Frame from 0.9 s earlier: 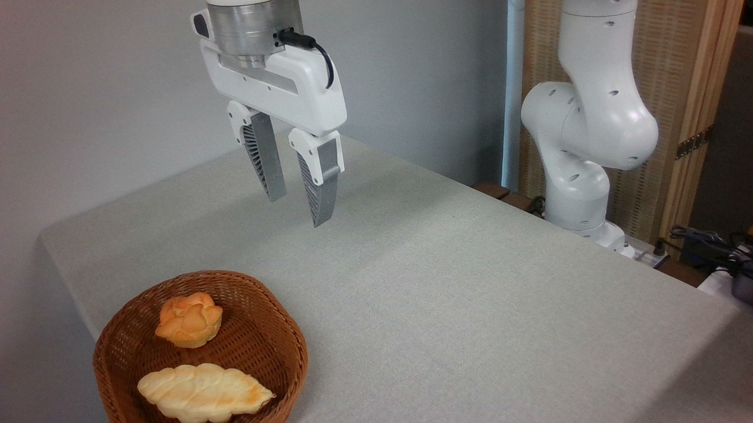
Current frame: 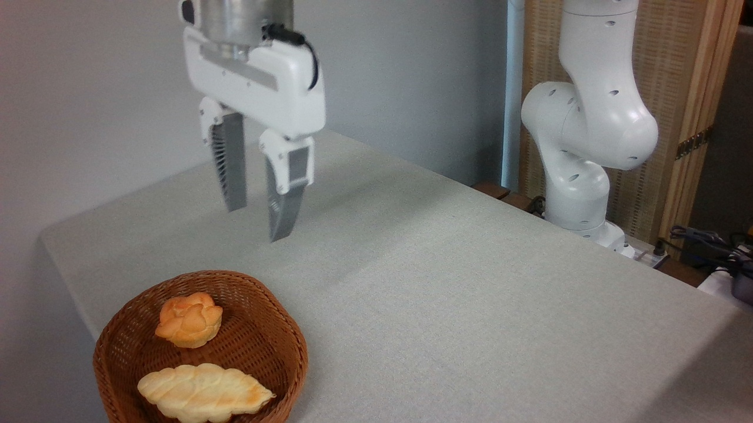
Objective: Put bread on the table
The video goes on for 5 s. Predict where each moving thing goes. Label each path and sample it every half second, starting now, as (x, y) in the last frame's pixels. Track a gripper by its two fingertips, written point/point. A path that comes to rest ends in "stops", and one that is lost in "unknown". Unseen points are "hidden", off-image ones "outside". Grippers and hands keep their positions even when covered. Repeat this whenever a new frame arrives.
round orange bread bun: (189, 320) (189, 321) (189, 322) (189, 323) (189, 323) (176, 313) (241, 265) (307, 246) (331, 259) stops
robot gripper: (238, 209)/(280, 239) (217, 245)/(251, 272) (197, 280)/(222, 306) (180, 309)/(198, 332) (183, 312)/(196, 328) (171, 300)/(183, 314) (233, 252)/(245, 265) (297, 236)/(308, 249) (314, 246)/(324, 263) (276, 202)/(313, 226) (263, 189)/(308, 213)

